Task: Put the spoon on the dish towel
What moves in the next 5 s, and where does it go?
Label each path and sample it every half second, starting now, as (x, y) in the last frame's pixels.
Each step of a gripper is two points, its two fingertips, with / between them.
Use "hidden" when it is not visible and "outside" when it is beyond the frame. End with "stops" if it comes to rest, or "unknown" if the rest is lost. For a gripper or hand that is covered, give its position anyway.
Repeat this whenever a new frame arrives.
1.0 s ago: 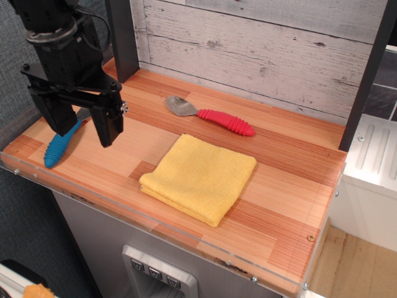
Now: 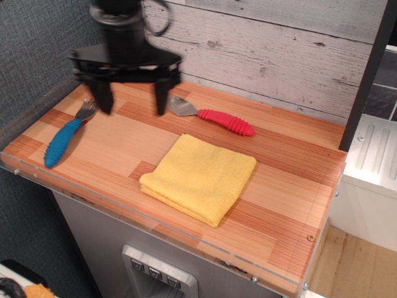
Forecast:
red-handled spoon: (210, 116) (210, 116) (210, 116) (210, 116) (210, 116) (209, 116) (206, 115) (186, 109) (165, 138) (163, 159) (165, 168)
black robot gripper: (107, 114)/(161, 115) (163, 122)/(204, 106) (194, 121)/(224, 101) (203, 130)/(230, 108) (210, 134)/(233, 113) (213, 127)/(228, 115) (210, 125)/(225, 113) (188, 120)/(204, 109) (165, 151)/(184, 137) (164, 174)/(182, 159) (165, 181)/(185, 163)

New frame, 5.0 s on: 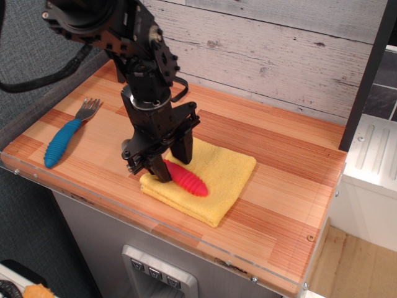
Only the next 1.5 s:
black robot gripper: (165, 181)/(185, 163) (163, 165)/(198, 150) (161, 148)/(211, 138) (200, 161)/(256, 165)

